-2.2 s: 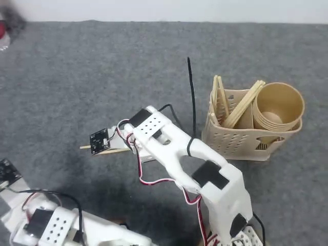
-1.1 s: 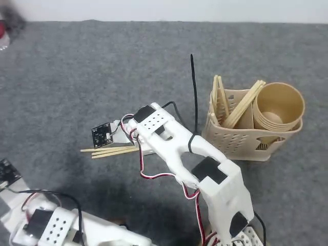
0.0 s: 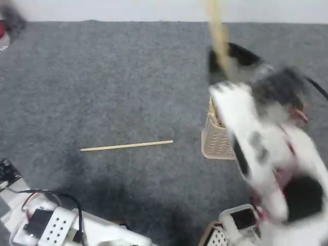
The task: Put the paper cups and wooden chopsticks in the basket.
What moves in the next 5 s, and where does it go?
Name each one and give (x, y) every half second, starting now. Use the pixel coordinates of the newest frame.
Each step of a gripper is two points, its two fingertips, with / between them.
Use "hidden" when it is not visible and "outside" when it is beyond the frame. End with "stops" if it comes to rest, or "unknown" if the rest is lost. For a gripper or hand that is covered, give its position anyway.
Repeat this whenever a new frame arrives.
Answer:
wooden chopstick: (219, 47) (239, 59) (225, 100) (219, 113) (219, 111) (219, 111) (219, 111) (219, 111) hidden (219, 111) (219, 111)
wooden chopstick: (223, 47) (243, 59) (228, 102) (222, 113) (222, 110) (222, 110) (222, 110) (222, 110) hidden (222, 110) (222, 110)
wooden chopstick: (127, 146) (127, 146) (127, 146) (127, 146) (127, 146) (127, 146) (129, 146) (133, 111) (214, 67) (241, 65) (219, 117)
right gripper: (212, 49)/(227, 43) (232, 69)/(245, 68) (232, 79)/(259, 74) (184, 104)/(206, 90) (146, 136)/(152, 117) (143, 149)/(142, 134) (143, 149)/(143, 141) (145, 117)/(148, 112) (209, 65)/(217, 60) (232, 87)/(240, 86) (239, 89)/(273, 83)

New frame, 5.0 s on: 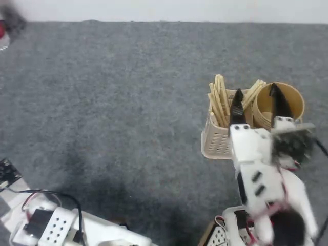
wooden chopstick: (219, 111) (219, 111) (219, 111) (213, 112) (196, 112) (171, 116) (152, 109) (146, 98) (155, 96) (159, 101) (160, 103)
wooden chopstick: (222, 110) (222, 110) (222, 110) (215, 110) (198, 111) (173, 114) (154, 107) (149, 97) (157, 94) (162, 100) (162, 102)
wooden chopstick: (219, 117) (219, 116) (218, 115) (211, 115) (194, 116) (169, 120) (150, 112) (144, 102) (152, 100) (157, 107) (157, 109)
beige plastic basket: (249, 126) (249, 126) (249, 126) (242, 125) (224, 124) (201, 125) (183, 118) (179, 111) (185, 111) (191, 116) (192, 117)
stack of brown paper cups: (278, 110) (278, 110) (278, 110) (270, 109) (249, 107) (223, 107) (203, 94) (198, 87) (206, 89) (213, 100) (214, 102)
left gripper: (18, 201)/(24, 194) (18, 201)/(24, 194) (18, 201)/(24, 194) (18, 201)/(24, 194) (18, 201)/(24, 194) (18, 201)/(24, 194) (18, 201)/(24, 194) (18, 201)/(24, 194) (18, 201)/(24, 194) (18, 201)/(24, 194) (32, 165)/(44, 158)
right gripper: (239, 89)/(273, 83) (257, 97)/(286, 96) (274, 106)/(298, 108) (278, 110)/(296, 114) (262, 109)/(272, 111) (238, 107)/(245, 107) (220, 94)/(227, 95) (214, 88)/(221, 90) (222, 94)/(229, 97) (225, 100)/(240, 101) (238, 92)/(265, 93)

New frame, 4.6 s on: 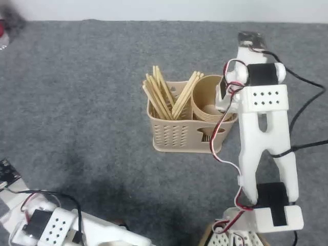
left gripper: (18, 201)/(24, 194) (35, 155)/(49, 149) (78, 118)/(97, 117) (85, 155)/(95, 154) (99, 163)/(105, 163) stops
right gripper: (225, 100)/(243, 102) (242, 90)/(271, 91) (257, 116)/(283, 116) (257, 145)/(265, 147) (250, 166)/(256, 167) (237, 170)/(243, 170) (234, 170)/(240, 169) (237, 170)/(243, 170) stops

